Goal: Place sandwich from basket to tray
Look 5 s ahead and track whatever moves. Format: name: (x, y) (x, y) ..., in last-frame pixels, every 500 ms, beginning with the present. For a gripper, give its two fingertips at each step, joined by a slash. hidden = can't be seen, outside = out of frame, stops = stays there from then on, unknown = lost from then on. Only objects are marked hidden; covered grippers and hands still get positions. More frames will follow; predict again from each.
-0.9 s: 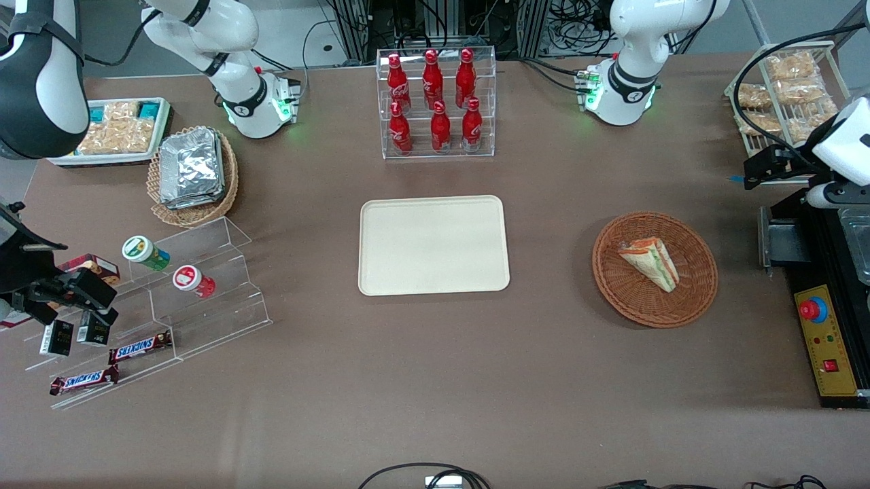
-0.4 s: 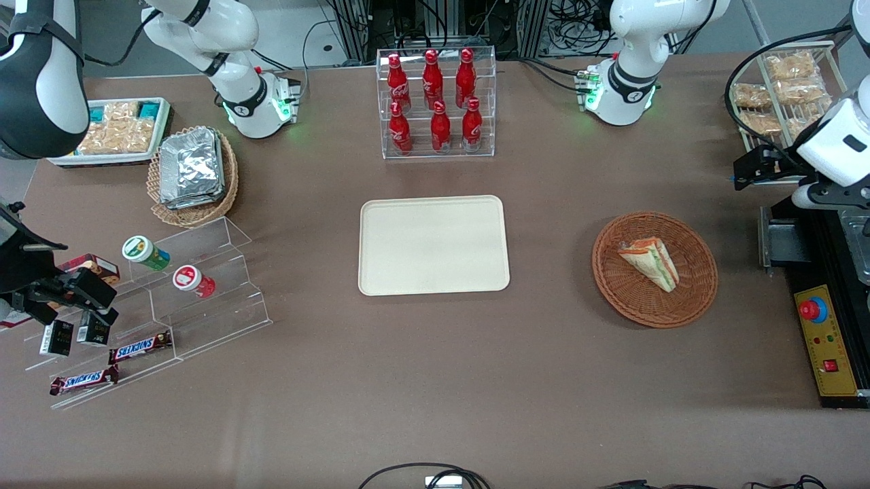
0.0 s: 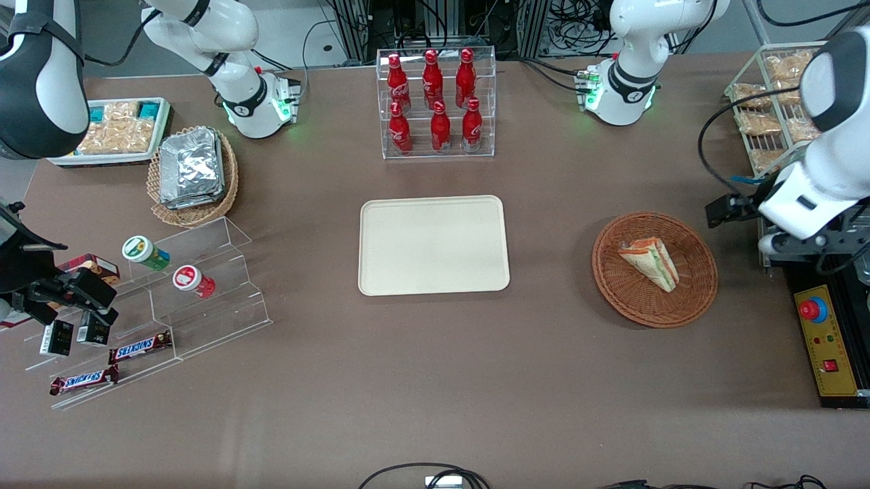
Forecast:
wrapped triangular sandwich: (651, 262) (651, 262) (651, 262) (651, 262) (651, 262) (651, 262) (651, 262) (666, 261) (633, 256) (587, 248) (541, 240)
gripper: (713, 222)/(765, 220) (683, 246)/(726, 234) (665, 254)/(700, 236) (655, 259)/(684, 238) (647, 267)/(672, 244) (640, 266)/(663, 245) (641, 261)/(651, 252) (658, 254)/(664, 250) (629, 239)/(638, 236) (569, 226)/(578, 225) (529, 219)/(538, 220)

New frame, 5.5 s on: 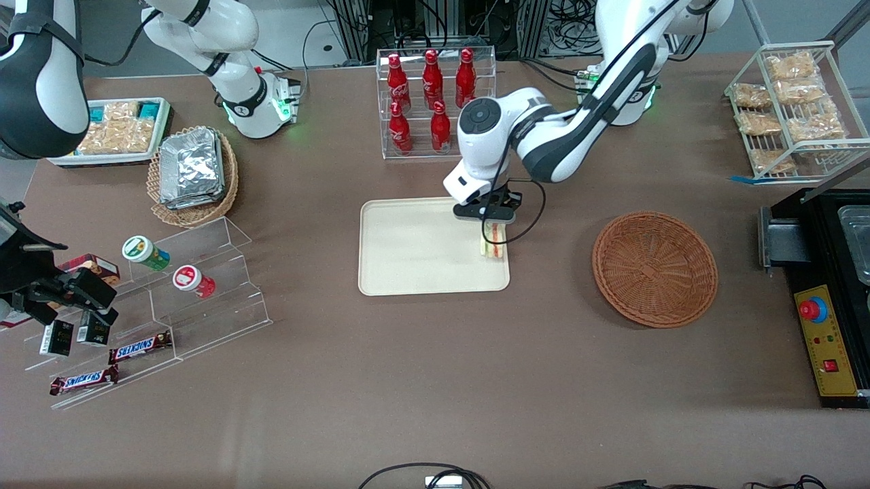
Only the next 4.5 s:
wrapped triangular sandwich: (493, 232) (486, 232) (478, 232) (470, 232) hidden (470, 232) stops
gripper: (491, 216)/(499, 217) (474, 221)/(481, 222) (470, 223)/(476, 223) (460, 224)/(486, 226) (457, 245)/(491, 241) (508, 278)/(544, 264) (565, 285)/(602, 264) (616, 276)/(658, 259) (697, 223)/(752, 215) (736, 185)/(795, 185)

